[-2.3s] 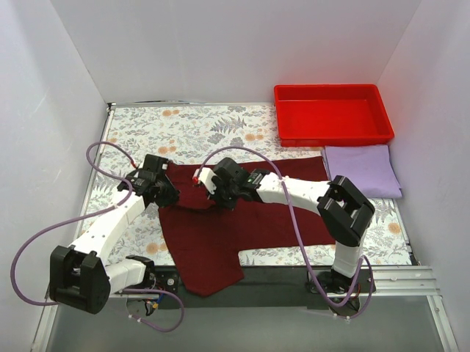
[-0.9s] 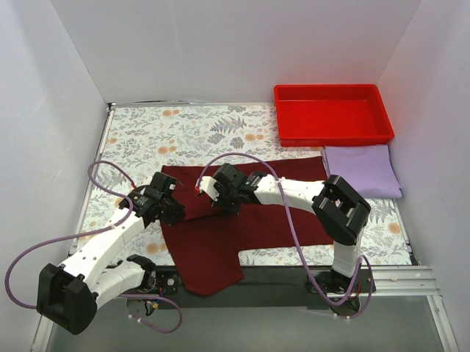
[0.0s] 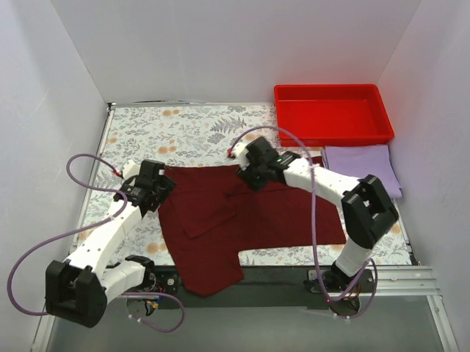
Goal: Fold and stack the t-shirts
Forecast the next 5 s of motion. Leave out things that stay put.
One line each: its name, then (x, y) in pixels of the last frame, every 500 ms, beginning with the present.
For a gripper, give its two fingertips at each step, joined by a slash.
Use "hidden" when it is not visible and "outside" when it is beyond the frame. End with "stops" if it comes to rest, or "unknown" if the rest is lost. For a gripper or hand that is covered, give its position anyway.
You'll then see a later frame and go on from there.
dark red t-shirt: (240, 216) (240, 216) (242, 215) (243, 215) (238, 213) (232, 211) (230, 210) (230, 210) (227, 205) stops
robot's left gripper: (159, 199)/(170, 186) (161, 181)/(170, 172) (154, 180)/(154, 179) (148, 178)/(154, 172) (168, 176)/(171, 173) (151, 172)/(152, 171) (150, 171)/(153, 169) (150, 171)/(153, 169) (151, 166)/(153, 164) (146, 164)/(157, 155) (147, 200)/(164, 186)
robot's right gripper: (250, 187)/(255, 181) (304, 169)/(311, 169) (314, 175)/(320, 177) (317, 175)/(323, 177) (317, 175)/(323, 177) (314, 175)/(319, 177) (310, 164)/(315, 166) (306, 158)/(308, 159) (313, 156)/(315, 157) (314, 152)/(319, 154) (295, 181)/(303, 182)

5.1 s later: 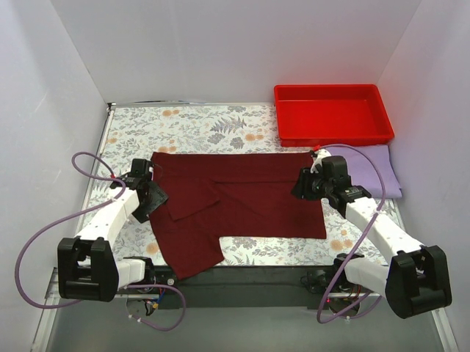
dark red t-shirt: (226, 205) (226, 205) (226, 205) (226, 205) (227, 204) (228, 204) (228, 204) (228, 204) (227, 202) (227, 195) (228, 186)
robot's left gripper: (149, 218)/(163, 205) (149, 229)/(156, 220) (152, 232)/(158, 225) (157, 226)/(158, 225) (158, 226)/(159, 225) (162, 223)/(163, 222) (163, 221)/(164, 220) (163, 221)/(164, 220) (160, 213)/(161, 212) (155, 199)/(156, 198) (151, 189)/(152, 187)
robot's right gripper: (292, 191)/(300, 191) (289, 197)/(296, 196) (288, 197)/(295, 196) (290, 201)/(302, 200) (308, 218)/(324, 221) (318, 226)/(330, 230) (319, 233)/(328, 237) (319, 233)/(325, 237) (321, 231)/(321, 231) (321, 201)/(321, 201) (321, 186)/(321, 186)

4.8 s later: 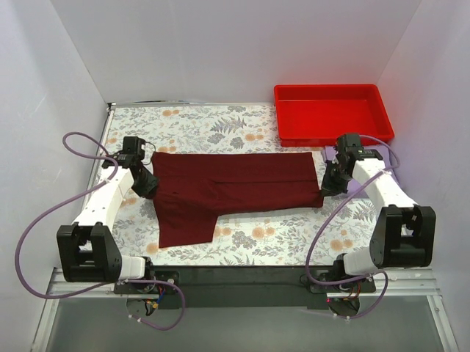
dark red t-shirt: (228, 188) (228, 183) (228, 183) (228, 183) (228, 183) (228, 183) (229, 182) (232, 177) stops
robot's left gripper: (153, 194)/(154, 193) (153, 187)/(154, 186) (155, 187)/(156, 186) (150, 189)/(158, 182) (163, 204)/(177, 194) (172, 234)/(183, 227) (178, 230)/(180, 229) (186, 177)/(188, 176) (189, 152)/(190, 151) (185, 148)/(187, 147) (173, 149)/(187, 141)
robot's right gripper: (322, 195)/(322, 195) (321, 181)/(321, 181) (318, 179)/(318, 179) (313, 175)/(321, 177) (309, 180)/(324, 184) (304, 193)/(321, 197) (302, 195)/(318, 198) (300, 195)/(315, 198) (298, 196)/(313, 199) (298, 193)/(307, 195) (289, 182)/(293, 182)

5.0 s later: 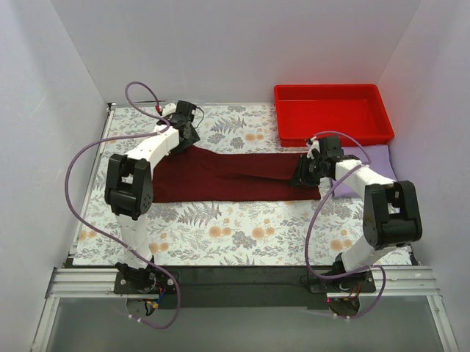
dark red t-shirt: (233, 176) (233, 176) (233, 176) (233, 176) (232, 177) (233, 179) (234, 183) stops
robot's left gripper: (176, 150)/(190, 142) (145, 179)/(158, 167) (141, 203)/(153, 188) (146, 207)/(156, 194) (145, 202)/(146, 200) (150, 211)/(151, 209) (139, 201)/(146, 192) (155, 163)/(166, 155) (173, 155)/(181, 151) (181, 154)/(186, 152) (181, 154)/(188, 152)
robot's right gripper: (290, 183)/(293, 184) (289, 164)/(294, 165) (305, 174)/(318, 180) (306, 183)/(314, 189) (309, 189)/(314, 195) (316, 194)/(322, 200) (300, 177)/(308, 179) (241, 161)/(247, 161) (218, 165)/(223, 165) (215, 164)/(219, 164) (216, 164)/(218, 164)

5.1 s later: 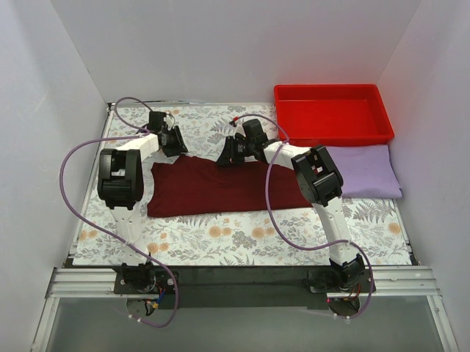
robot's left gripper: (181, 154)/(188, 152) (182, 152)/(183, 152) (175, 153)/(182, 151) (177, 154)/(183, 153) (179, 155)/(180, 155) (177, 157)/(178, 157) (175, 153)/(176, 153) (170, 155)/(172, 155) (169, 170)/(170, 170) (163, 183)/(173, 178) (175, 181)/(179, 180)
robot's right gripper: (216, 164)/(218, 164) (215, 164)/(215, 164) (215, 164)/(215, 164) (215, 164)/(215, 164) (214, 163)/(214, 163) (215, 164)/(215, 164) (214, 158)/(214, 158) (215, 167)/(215, 167) (218, 171)/(218, 171) (219, 185)/(223, 183) (209, 172)/(212, 170)

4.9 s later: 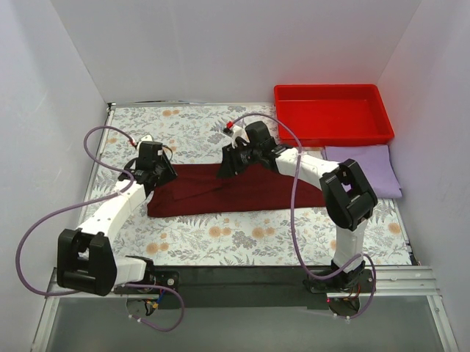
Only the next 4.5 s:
dark red t-shirt: (236, 187) (236, 187) (236, 186) (236, 186) (232, 194) (225, 197) (225, 197) (225, 193) (224, 187) (223, 185)
robot's left gripper: (168, 177)/(174, 173) (174, 184)/(177, 182) (168, 181)/(179, 174) (161, 200)/(171, 192) (162, 182)/(171, 176) (171, 144)/(184, 138) (184, 148)/(195, 142) (194, 159)/(205, 154) (210, 141)/(222, 137) (203, 136)/(221, 132)
robot's right gripper: (216, 175)/(220, 173) (208, 183)/(211, 183) (227, 175)/(232, 174) (273, 199)/(281, 196) (268, 213)/(276, 209) (234, 248)/(240, 242) (245, 241)/(250, 236) (241, 250)/(244, 247) (210, 240)/(214, 237) (230, 227)/(241, 217)

